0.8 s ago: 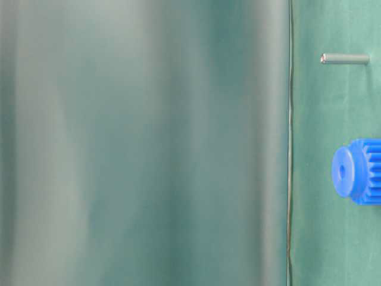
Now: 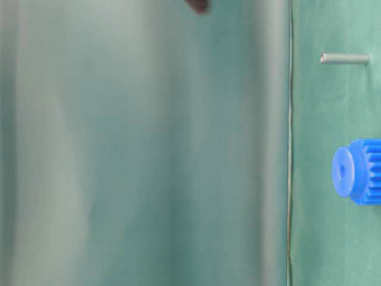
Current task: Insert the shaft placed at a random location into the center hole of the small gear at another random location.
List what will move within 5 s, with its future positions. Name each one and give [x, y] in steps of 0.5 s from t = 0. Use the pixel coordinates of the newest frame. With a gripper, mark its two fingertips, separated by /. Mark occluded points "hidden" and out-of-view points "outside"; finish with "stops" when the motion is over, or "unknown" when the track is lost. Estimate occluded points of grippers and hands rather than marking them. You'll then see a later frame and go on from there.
silver metal shaft: [345, 59] [345, 59] [345, 59] [343, 59] [340, 59] [305, 61] [278, 68] [276, 104] [277, 157] [282, 166] [299, 172]
black robot gripper: [202, 12]/[198, 7] [257, 35]/[246, 30] [311, 59]/[295, 53] [328, 68]/[314, 63] [322, 68]/[316, 65] [287, 71]/[284, 69] [261, 77]/[258, 75] [257, 113]/[255, 111] [257, 168]/[255, 165] [261, 177]/[258, 174] [277, 184]/[274, 181]

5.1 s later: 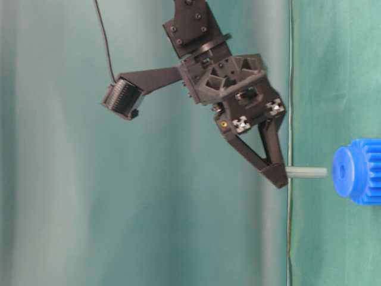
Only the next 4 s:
silver metal shaft: [303, 172] [314, 172] [300, 173] [285, 173] [311, 172] [341, 172] [355, 172] stops
black robot gripper: [282, 184]/[279, 181] [293, 185]/[290, 182] [279, 185]/[276, 182] [264, 185]/[262, 182] [290, 186]/[287, 182] [320, 185]/[316, 182] [334, 186]/[331, 182] [336, 186]/[333, 182] [323, 190]/[312, 181]

